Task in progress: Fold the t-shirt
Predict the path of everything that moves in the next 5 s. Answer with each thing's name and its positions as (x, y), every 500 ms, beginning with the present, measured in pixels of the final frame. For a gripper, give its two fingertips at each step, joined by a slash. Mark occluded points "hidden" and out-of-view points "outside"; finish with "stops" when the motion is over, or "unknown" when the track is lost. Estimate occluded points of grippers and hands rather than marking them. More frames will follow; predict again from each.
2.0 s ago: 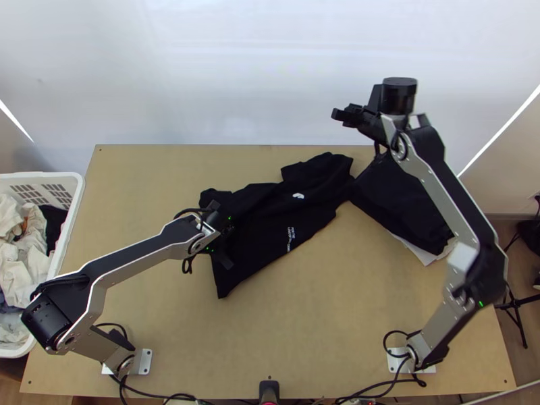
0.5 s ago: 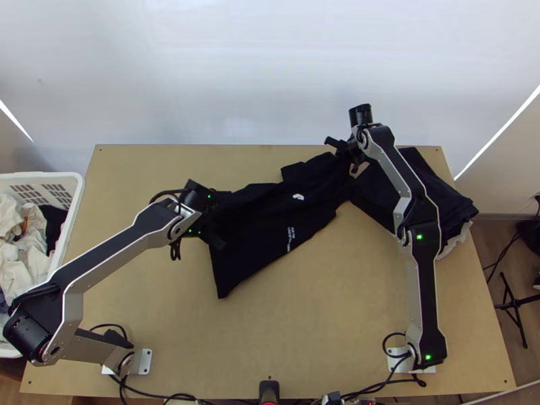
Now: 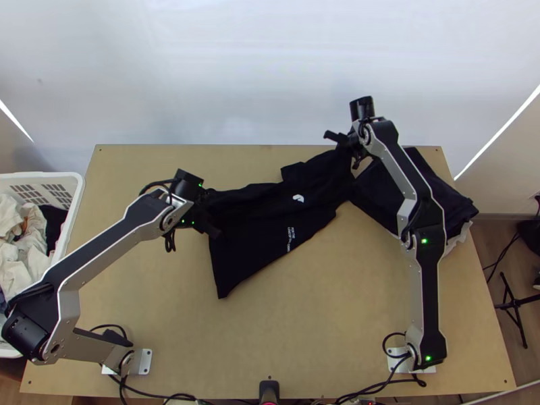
black t-shirt: (270, 217) (270, 211) (257, 184) (255, 148) (263, 157) (272, 189) (274, 215) (280, 276) (266, 295) (262, 283) (253, 272)
robot's left gripper: (206, 219)/(206, 219) (187, 185)/(187, 185) (138, 128)/(138, 128) (71, 88)/(71, 88) (18, 80)/(18, 80) outside outside outside (1, 189)/(1, 189) (108, 191)/(108, 191) (133, 163)/(133, 163)
robot's right gripper: (340, 149)/(340, 149) (348, 127)/(348, 127) (368, 85)/(368, 85) (431, 50)/(431, 50) (522, 110)/(522, 110) outside outside outside outside (398, 179)/(398, 179) (359, 173)/(359, 173)

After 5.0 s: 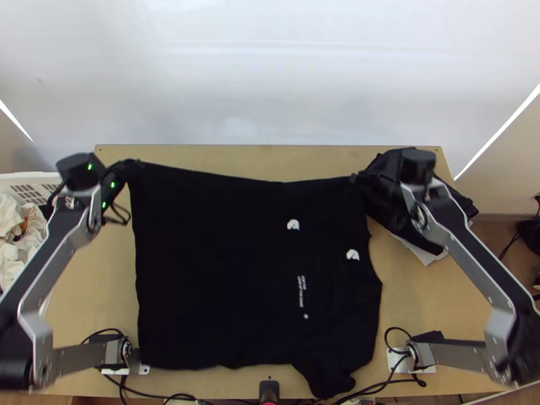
black t-shirt: (253, 272) (248, 255) (246, 244) (244, 234) (243, 225) (243, 225) (243, 226) (243, 230) (243, 236) (242, 242) (242, 244)
robot's left gripper: (133, 163)/(133, 163) (138, 146)/(138, 146) (137, 134)/(137, 134) (135, 134)/(135, 134) (137, 131)/(137, 131) (135, 129)/(135, 129) (136, 132)/(136, 132) (131, 141)/(131, 141) (130, 156)/(130, 156) (127, 177)/(127, 177) (127, 190)/(127, 190)
robot's right gripper: (359, 173)/(359, 173) (353, 161)/(353, 161) (348, 147)/(348, 147) (348, 141)/(348, 141) (346, 138)/(346, 138) (343, 139)/(343, 139) (343, 147)/(343, 147) (346, 165)/(346, 165) (348, 179)/(348, 179) (345, 200)/(345, 200) (343, 215)/(343, 215)

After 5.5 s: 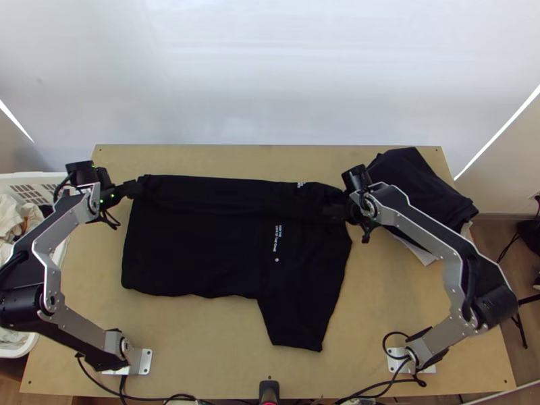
black t-shirt: (242, 245) (242, 245) (242, 245) (242, 245) (242, 245) (242, 245) (242, 245) (242, 245) (242, 243) (244, 232) (244, 219)
robot's left gripper: (118, 193)/(141, 187) (106, 186)/(132, 179) (102, 185)/(128, 178) (102, 181)/(127, 173) (102, 180)/(128, 172) (113, 236)/(140, 241) (116, 274)/(139, 289) (127, 280)/(142, 291) (130, 273)/(130, 273) (122, 243)/(122, 243) (127, 215)/(127, 215)
robot's right gripper: (335, 218)/(353, 220) (327, 268)/(351, 275) (318, 319)/(347, 321) (316, 308)/(337, 310) (327, 299)/(334, 300) (332, 297)/(332, 297) (329, 295)/(329, 295) (327, 293)/(327, 293) (326, 291)/(326, 291) (326, 272)/(326, 272) (329, 243)/(329, 243)

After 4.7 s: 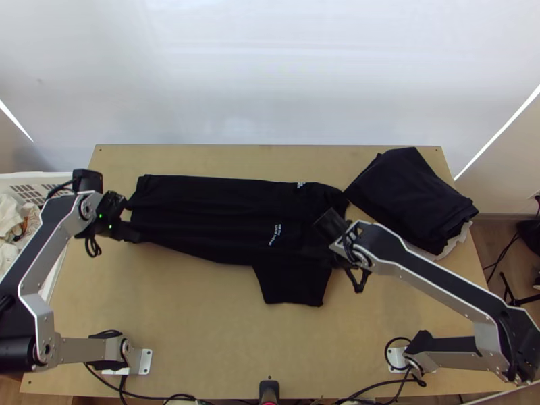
black t-shirt: (245, 226) (244, 213) (241, 207) (240, 205) (240, 205) (240, 205) (240, 205) (240, 205) (240, 205) (220, 204) (200, 203)
robot's left gripper: (123, 232)/(124, 232) (130, 205)/(130, 205) (139, 185)/(139, 185) (140, 183)/(142, 184) (137, 191)/(161, 194) (126, 187)/(145, 181) (130, 196)/(145, 192) (143, 198)/(156, 195) (134, 195)/(149, 193) (149, 202)/(163, 201) (122, 195)/(123, 195)
robot's right gripper: (327, 261)/(328, 261) (329, 229)/(329, 229) (328, 198)/(328, 198) (323, 187)/(323, 187) (315, 176)/(342, 187) (283, 174)/(313, 185) (270, 181)/(299, 190) (269, 181)/(299, 192) (272, 180)/(301, 191) (273, 180)/(302, 190) (276, 176)/(305, 188)

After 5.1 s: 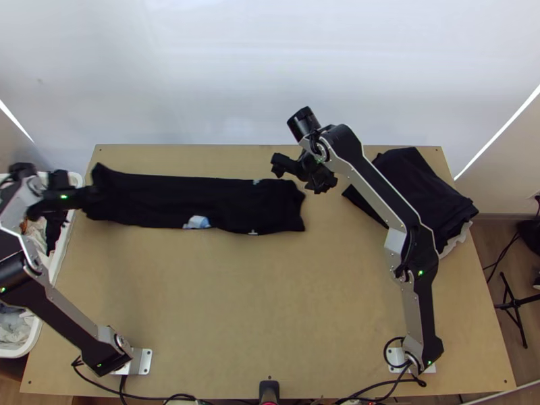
black t-shirt: (196, 202) (213, 197) (232, 199) (241, 201) (246, 204) (247, 205) (247, 205) (247, 205) (247, 205) (258, 198) (285, 180)
robot's left gripper: (111, 194)/(112, 194) (154, 173)/(155, 173) (217, 182)/(218, 182) (252, 187)/(253, 187) (282, 182)/(301, 188) (253, 148)/(272, 149) (213, 137)/(233, 136) (188, 126)/(209, 123) (179, 119)/(201, 115) (175, 116)/(197, 111) (162, 116)/(184, 109)
robot's right gripper: (277, 176)/(306, 187) (292, 174)/(321, 187) (322, 169)/(351, 186) (333, 170)/(361, 188) (333, 172)/(360, 190) (304, 191)/(332, 204) (280, 199)/(308, 207) (277, 196)/(301, 209) (283, 196)/(306, 208) (263, 202)/(281, 210) (294, 160)/(297, 162)

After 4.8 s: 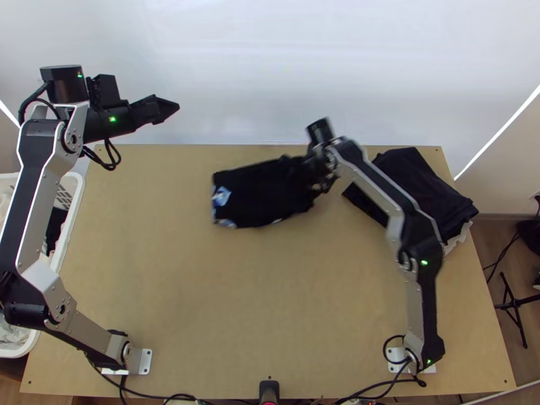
black t-shirt: (266, 192) (313, 161) (360, 129) (386, 132) (401, 145) (409, 165) (415, 180) (421, 187) (423, 190) stops
robot's left gripper: (165, 116)/(186, 109) (166, 118)/(188, 111) (175, 119)/(196, 112) (177, 117)/(198, 111) (178, 116)/(200, 109) (176, 113)/(197, 107) (169, 112)/(191, 104) (168, 111)/(190, 104) (160, 104)/(182, 96) (158, 103)/(180, 94) (151, 102)/(172, 92)
robot's right gripper: (285, 180)/(287, 181) (318, 134)/(320, 136) (363, 107)/(365, 110) (395, 111)/(397, 114) (408, 125)/(411, 127) (427, 153)/(430, 155) (445, 185)/(448, 187) (455, 199)/(476, 219) (504, 185)/(533, 205) (467, 159)/(506, 166) (429, 182)/(463, 186)

